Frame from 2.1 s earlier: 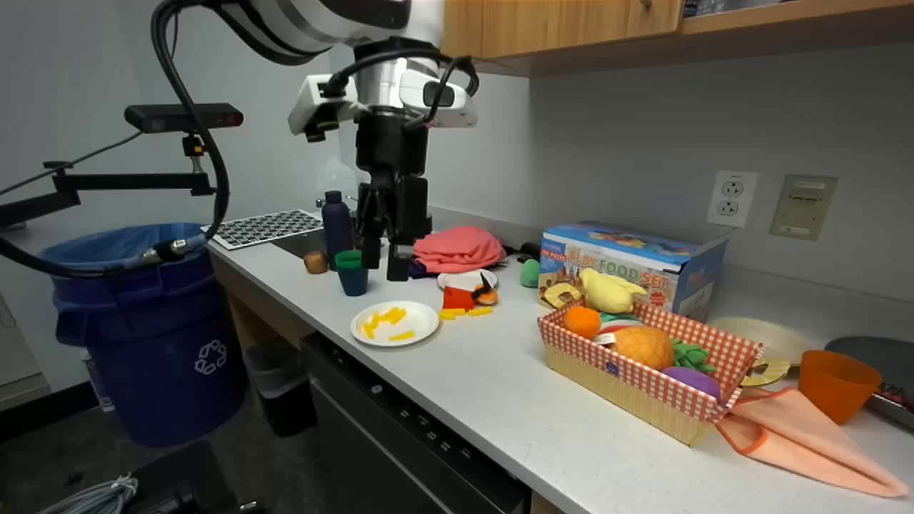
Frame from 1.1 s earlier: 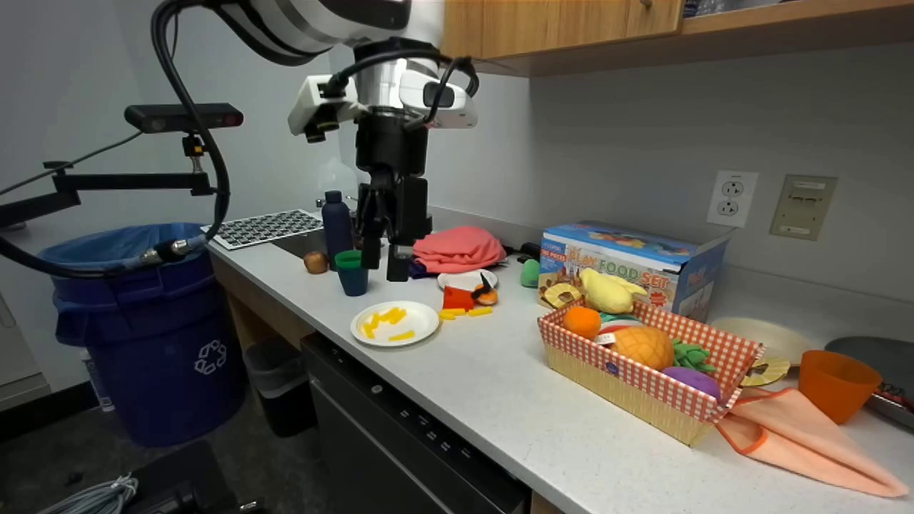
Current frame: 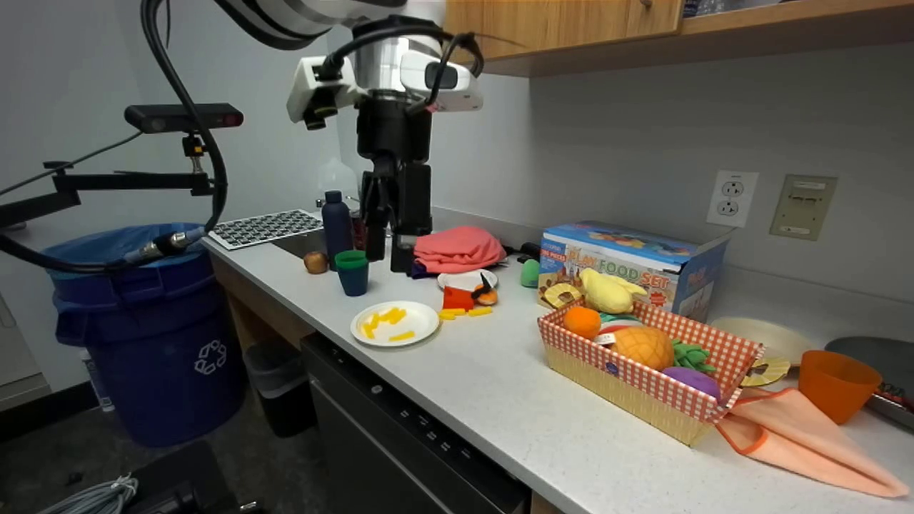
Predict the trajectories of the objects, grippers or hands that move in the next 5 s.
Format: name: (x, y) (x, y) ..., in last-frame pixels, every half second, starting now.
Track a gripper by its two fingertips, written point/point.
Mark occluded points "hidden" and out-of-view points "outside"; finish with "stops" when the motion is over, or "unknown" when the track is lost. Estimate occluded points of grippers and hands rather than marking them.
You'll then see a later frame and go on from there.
robot gripper: (374, 258)/(401, 271) (377, 212)/(399, 229) (393, 189)/(411, 207) (436, 126)/(453, 143) (530, 0)/(553, 6) outside outside outside outside outside outside

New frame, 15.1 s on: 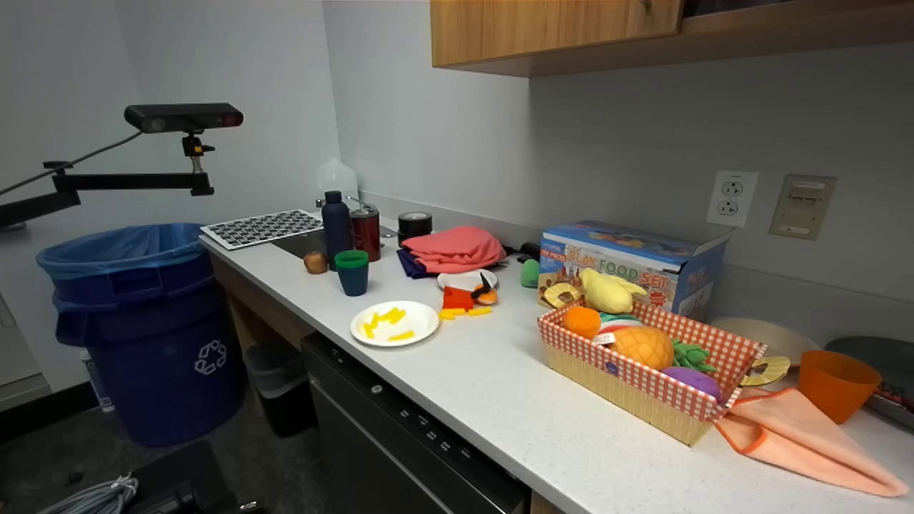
wooden cabinet door: hidden hidden hidden hidden hidden hidden hidden hidden hidden (719, 2) (760, 7)

